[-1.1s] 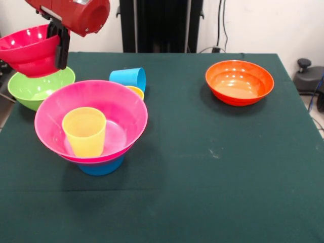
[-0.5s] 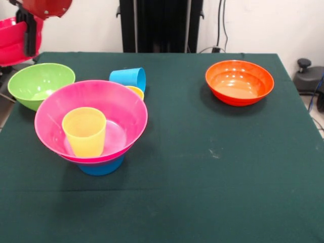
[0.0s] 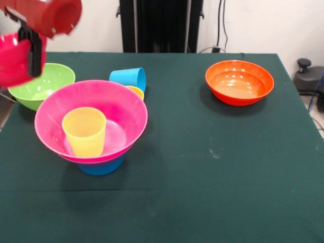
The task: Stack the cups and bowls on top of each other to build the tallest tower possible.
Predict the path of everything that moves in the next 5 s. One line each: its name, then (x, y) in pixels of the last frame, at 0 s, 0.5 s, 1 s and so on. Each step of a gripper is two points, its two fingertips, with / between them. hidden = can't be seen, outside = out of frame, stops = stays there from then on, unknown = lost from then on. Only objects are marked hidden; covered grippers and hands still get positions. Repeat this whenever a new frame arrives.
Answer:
small dark pink bowl: (11, 59) (26, 108) (55, 111) (51, 100) (48, 98) (59, 104) (66, 106) (57, 95) (61, 98) (71, 101) (80, 102)
gripper: (27, 70)/(27, 70) (53, 123)/(53, 123) (82, 134)/(82, 134) (81, 122)/(81, 122) (76, 120)/(76, 120) (88, 127)/(88, 127) (96, 130)/(96, 130) (85, 118)/(85, 118) (82, 118)/(82, 118) (96, 124)/(96, 124) (103, 122)/(103, 122)

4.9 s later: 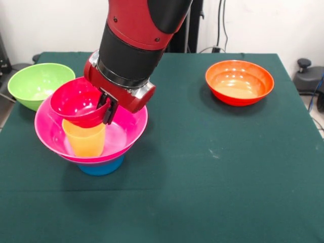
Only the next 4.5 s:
small dark pink bowl: (80, 102) (76, 104) (69, 109) (74, 111) (79, 113) (80, 112) (78, 113) stops
gripper: (103, 122)/(103, 122) (99, 124)/(99, 124) (90, 129)/(90, 129) (95, 130)/(95, 130) (102, 132)/(102, 132) (102, 131)/(102, 131) (108, 132)/(93, 121) (108, 133)/(91, 120) (105, 132)/(88, 118) (104, 118)/(86, 104)

